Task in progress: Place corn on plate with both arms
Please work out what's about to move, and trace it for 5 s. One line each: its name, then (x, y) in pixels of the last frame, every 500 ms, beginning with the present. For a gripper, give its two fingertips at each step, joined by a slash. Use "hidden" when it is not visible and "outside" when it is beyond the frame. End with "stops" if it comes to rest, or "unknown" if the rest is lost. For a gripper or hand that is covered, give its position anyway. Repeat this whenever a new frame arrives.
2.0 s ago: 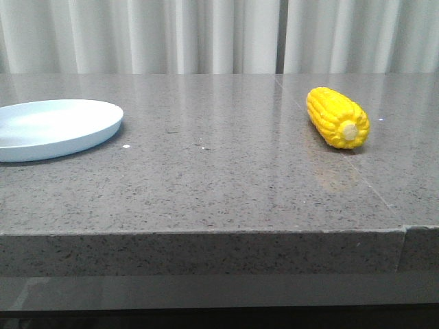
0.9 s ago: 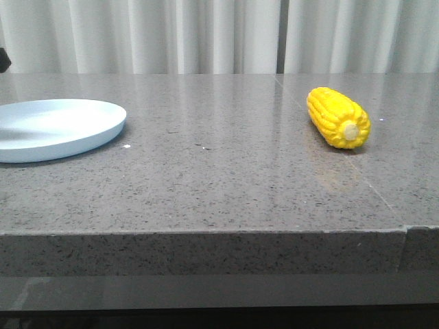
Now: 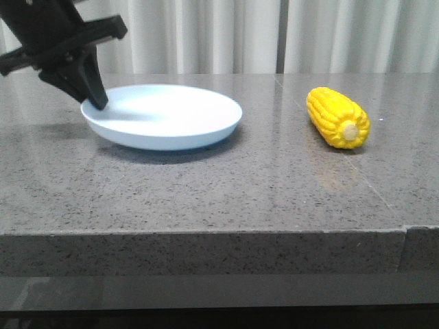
light blue plate: (162, 117) (162, 129) stops
yellow corn cob: (338, 118) (338, 118) (338, 118) (338, 118) (338, 118) (338, 118) (338, 118) (338, 118) (335, 107) (304, 56) (201, 95)
robot's left gripper: (104, 73)/(105, 72) (77, 62)/(105, 55) outside outside outside stops
robot's right gripper: outside outside outside outside outside outside outside (324, 67)/(368, 83) (316, 106)/(346, 115) (280, 39)/(309, 54) (179, 79)/(209, 95)

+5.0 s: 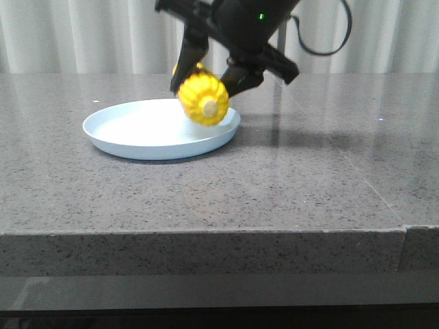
yellow corn cob: (201, 95) (186, 114) (171, 114) stops
robot's right gripper: (179, 77)/(209, 93) (173, 85)/(210, 106) (179, 17)/(219, 42) outside outside outside outside stops

